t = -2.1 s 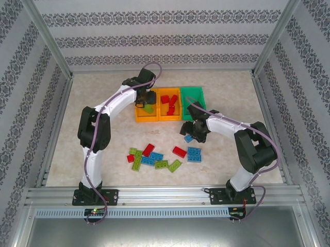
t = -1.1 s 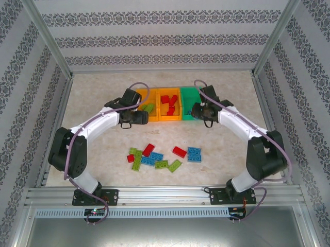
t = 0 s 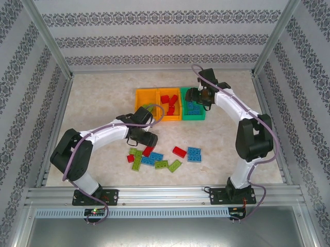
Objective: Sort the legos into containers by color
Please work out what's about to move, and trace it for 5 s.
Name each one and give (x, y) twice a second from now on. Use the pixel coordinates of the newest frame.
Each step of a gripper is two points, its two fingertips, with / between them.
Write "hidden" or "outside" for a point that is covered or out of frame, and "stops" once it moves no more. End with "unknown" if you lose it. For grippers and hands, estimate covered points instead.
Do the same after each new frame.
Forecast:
red lego brick: (148, 150) (148, 150) (148, 149) (158, 126) (166, 107) (167, 107) (164, 108) stops
red lego brick: (179, 152) (179, 152) (179, 152) (179, 152) (179, 152) (179, 152) (179, 152) (178, 145) (176, 125) (174, 104) (171, 104)
robot's left gripper: (142, 138)/(154, 143) (146, 144)/(155, 149) (149, 144)/(153, 146) (160, 118)/(165, 120) (163, 102)/(167, 102) (164, 98)/(170, 99) (161, 101)/(173, 100) (147, 103)/(160, 100) (132, 114)/(146, 111) (123, 133)/(137, 129) (122, 152)/(133, 148)
robot's right gripper: (189, 98)/(200, 101) (195, 104)/(207, 107) (199, 109)/(211, 112) (190, 126)/(202, 126) (178, 142)/(189, 137) (171, 152)/(182, 145) (172, 153)/(182, 146) (174, 154)/(181, 149) (170, 132)/(175, 130) (172, 100)/(176, 101) (167, 97)/(176, 100)

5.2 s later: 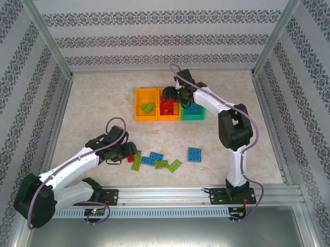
robot's left gripper: (124, 155)/(134, 151) (124, 161)/(132, 158) (122, 161)/(130, 157) (114, 163)/(122, 159) (119, 160)/(128, 156) (119, 158)/(127, 154) (121, 159)/(130, 155) (123, 159)/(131, 155) (123, 159)/(130, 157) (121, 150)/(126, 148) (153, 110)/(158, 110)
robot's right gripper: (165, 96)/(176, 99) (168, 97)/(180, 100) (171, 97)/(182, 101) (171, 97)/(182, 101) (172, 98)/(183, 102) (172, 99)/(184, 102) (174, 99)/(186, 102) (174, 99)/(186, 103) (175, 99)/(187, 103) (181, 103)/(193, 106) (194, 128)/(207, 132)

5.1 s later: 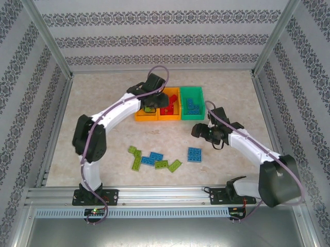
blue lego brick: (194, 151) (194, 151) (194, 151) (198, 137) (198, 120) (194, 108) (191, 100) stops
robot's left gripper: (160, 103)/(165, 103) (167, 101)/(172, 101) (161, 103)/(172, 103) (153, 103)/(165, 103) (149, 122)/(161, 123) (151, 138)/(163, 140) (152, 149)/(164, 153) (151, 153)/(163, 158) (151, 153)/(162, 157) (154, 153)/(158, 154) (175, 124)/(180, 126)
robot's right gripper: (194, 133)/(207, 138) (187, 146)/(203, 151) (188, 149)/(201, 152) (193, 142)/(204, 144) (194, 107)/(204, 111) (189, 97)/(202, 101) (187, 98)/(201, 103) (191, 102)/(205, 108) (195, 107)/(209, 113) (197, 108)/(211, 114) (200, 116)/(215, 122)

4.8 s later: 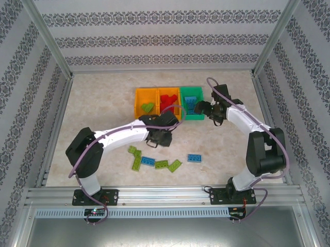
blue lego brick: hidden hidden (193, 110) (197, 132) (197, 132) (198, 126) (196, 117) (193, 108) stops
robot's left gripper: (162, 141)/(167, 142) (186, 102)/(190, 103) (188, 101)/(195, 103) (184, 99)/(195, 101) (169, 104)/(182, 105) (150, 115)/(164, 116) (131, 137)/(146, 136) (121, 150)/(136, 145) (122, 151)/(134, 147) (122, 149)/(132, 145) (118, 147)/(129, 143)
robot's right gripper: (198, 111)/(212, 117) (203, 126)/(217, 131) (197, 140)/(211, 146) (196, 143)/(211, 149) (191, 129)/(203, 133) (195, 131)/(200, 132) (192, 105)/(198, 106) (188, 104)/(198, 105) (188, 101)/(199, 103) stops

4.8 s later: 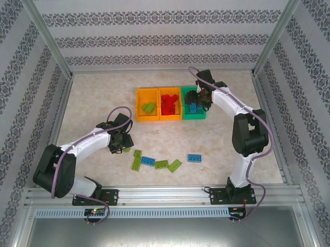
small square green lego brick: (127, 148) (128, 147) (129, 147) (129, 146) hidden hidden hidden hidden (145, 100) stops
blue lego brick: (194, 158) (194, 158) (194, 158) (194, 158) (194, 158) (194, 158) (194, 158) (194, 158) hidden (193, 99) (192, 100)
robot's left gripper: (118, 148)/(129, 145) (118, 152)/(130, 147) (120, 150)/(132, 144) (127, 147)/(135, 144) (133, 136)/(136, 134) (145, 100)/(148, 100) (143, 104)/(152, 102) (137, 107)/(148, 105) (132, 115)/(144, 113) (132, 122)/(144, 120) (133, 125)/(145, 123)
robot's right gripper: (189, 102)/(201, 104) (189, 103)/(201, 105) (189, 104)/(201, 106) (189, 104)/(201, 106) (193, 113)/(206, 115) (187, 144)/(203, 147) (184, 157)/(202, 159) (188, 160)/(202, 161) (192, 131)/(203, 133) (190, 98)/(201, 101) (188, 95)/(201, 100)

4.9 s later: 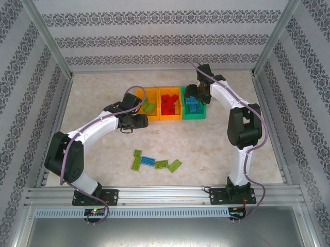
blue lego brick: (148, 161) (148, 161) (148, 161) (148, 161) (148, 161) (148, 160) (161, 134) (177, 110) (190, 98) (193, 96) (193, 96)
robot's left gripper: (133, 125)/(145, 123) (132, 126)/(145, 125) (123, 136)/(141, 134) (109, 139)/(128, 135) (105, 145)/(123, 138) (106, 145)/(123, 138) (107, 145)/(125, 139) (120, 150)/(139, 148) (125, 151)/(143, 151) (126, 152)/(143, 152) (128, 150)/(145, 151)
robot's right gripper: (188, 96)/(201, 100) (187, 95)/(201, 99) (180, 107)/(195, 107) (159, 148)/(170, 136) (148, 166)/(153, 151) (148, 165)/(150, 156) (155, 142)/(158, 138) (191, 96)/(196, 96) (192, 94)/(197, 95) (192, 95)/(198, 96) (189, 97)/(201, 98)

